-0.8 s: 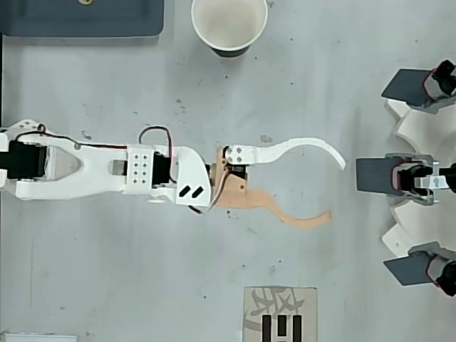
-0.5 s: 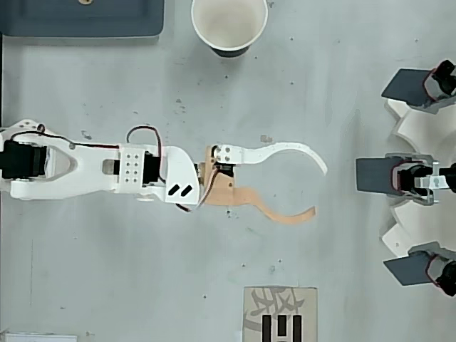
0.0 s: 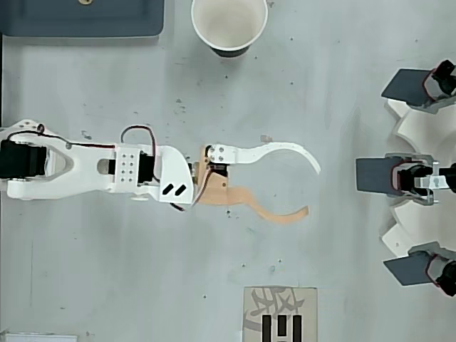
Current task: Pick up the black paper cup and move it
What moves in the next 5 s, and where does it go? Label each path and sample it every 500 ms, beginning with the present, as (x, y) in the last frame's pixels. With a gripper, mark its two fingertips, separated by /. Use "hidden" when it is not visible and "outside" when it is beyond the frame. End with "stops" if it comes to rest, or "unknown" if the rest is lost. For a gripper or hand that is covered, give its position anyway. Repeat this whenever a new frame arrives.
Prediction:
gripper: (290, 183)/(290, 173) (254, 181)/(255, 171) (223, 179)/(224, 163) (213, 179)/(214, 143) (205, 146)/(199, 91) (194, 97)/(172, 39) (200, 66)/(172, 11) (230, 51)/outside (241, 38)/outside (242, 27)/outside (242, 25)/outside

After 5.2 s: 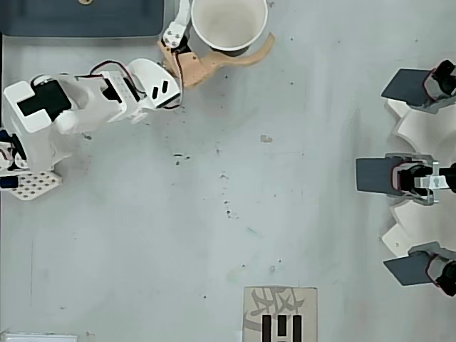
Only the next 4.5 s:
black paper cup with white interior: (229, 22) (236, 25) (239, 25) (234, 27) (222, 35) (212, 53) (208, 93) (219, 134) (244, 159) (278, 172)
gripper: (245, 23)/outside (246, 24)/(236, 7) (246, 24)/(240, 15) (244, 21)/(238, 12) (229, 32)/(223, 22) (218, 53)/(213, 42) (216, 93)/(212, 82) (227, 138)/(225, 125) (250, 169)/(250, 156) (285, 175)/(285, 162)

